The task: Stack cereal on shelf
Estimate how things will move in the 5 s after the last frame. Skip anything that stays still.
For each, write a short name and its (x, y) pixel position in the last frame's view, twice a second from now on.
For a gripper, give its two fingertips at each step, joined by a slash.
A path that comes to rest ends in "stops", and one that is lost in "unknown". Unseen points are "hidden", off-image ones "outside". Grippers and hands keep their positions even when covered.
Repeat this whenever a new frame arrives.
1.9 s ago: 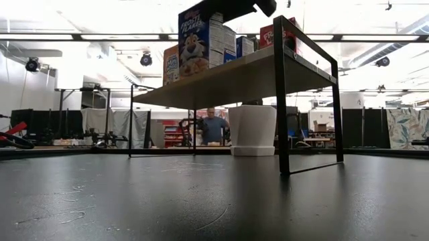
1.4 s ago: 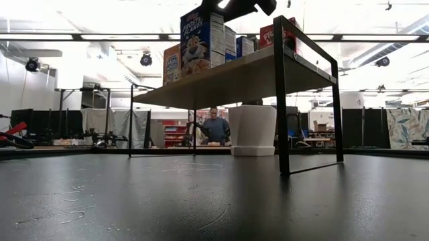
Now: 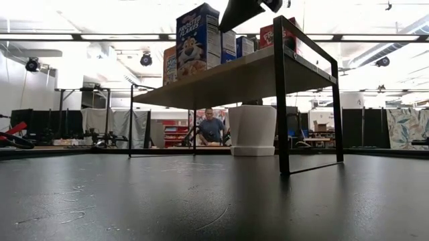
left gripper: outside outside outside (162, 25)/(157, 30) (170, 30)/(165, 36) (174, 31)/(169, 36) (166, 21)/(162, 26) (163, 16)/(160, 21) stops
right gripper: (219, 28)/(223, 32) (213, 39)/(219, 42) (209, 45)/(215, 48) (204, 41)/(209, 44) (202, 39)/(207, 44) (202, 39)/(207, 44) outside outside outside outside outside

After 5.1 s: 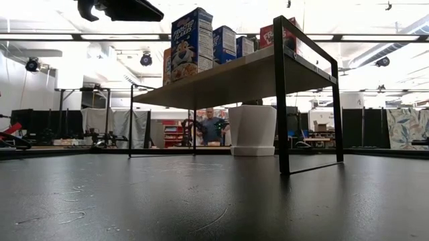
blue Frosted Flakes box: (192, 45) (192, 45) (192, 45) (192, 45) (192, 45) (184, 48) stops
orange Mini-Wheats box: hidden hidden hidden hidden (326, 3) (273, 2) (236, 0) (219, 1) stops
wooden shelf with black legs: (237, 88) (237, 88) (237, 88) (237, 88) (237, 88) (230, 90) stops
left gripper: (163, 15)/(160, 20) (163, 15)/(160, 20) (161, 10)/(158, 14) (155, 7)/(153, 10) (131, 13)/(128, 12) (130, 15)/(127, 13) (145, 7)/(141, 6) (162, 5)/(157, 5) (164, 3)/(159, 2) (167, 6)/(170, 1) (168, 7)/(172, 1)

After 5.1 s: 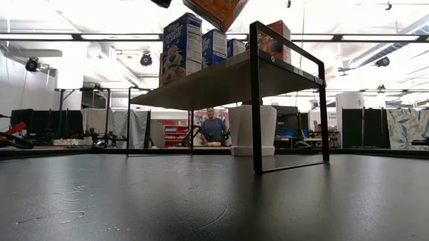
orange Mini-Wheats box: (217, 2) hidden hidden hidden hidden hidden (137, 6) (145, 34) (149, 45) (153, 56) (156, 64)
left gripper: (168, 7)/(172, 1) outside outside outside outside outside outside (138, 32)/(133, 37) (143, 45)/(138, 49) (149, 58)/(143, 61) (151, 67)/(146, 70)

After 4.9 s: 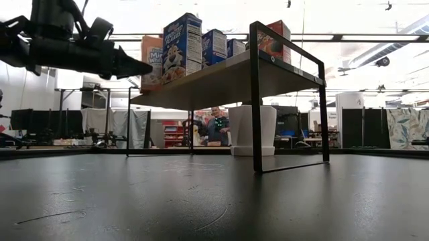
left gripper: (153, 68)/(147, 71) (144, 62)/(140, 66) (136, 55)/(132, 60) (134, 52)/(132, 58) (139, 52)/(136, 57) (143, 52)/(141, 56) (142, 52)/(140, 55) (140, 52)/(138, 54) (143, 60)/(141, 62) (144, 66)/(142, 68) (148, 49)/(146, 51)

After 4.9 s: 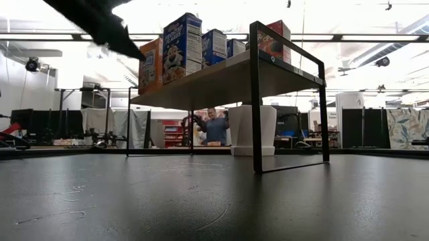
left gripper: (146, 58)/(144, 61) (157, 19)/(154, 21) (164, 16)/(161, 18) (167, 34)/(164, 36) (169, 42)/(166, 44) (170, 44)/(167, 46) (175, 42)/(171, 45) (179, 41)/(175, 44) (181, 38)/(176, 41) (176, 43)/(172, 45) (171, 48)/(167, 50)

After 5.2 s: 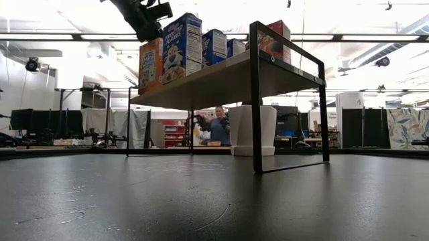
left gripper: (170, 50)/(166, 52) (170, 49)/(166, 51) (174, 50)/(167, 52) (173, 51)/(162, 53) (173, 50)/(161, 52) (179, 44)/(167, 47) (182, 42)/(171, 45) (182, 44)/(171, 47) (182, 45)/(171, 48) (182, 42)/(170, 45) (181, 39)/(170, 42)

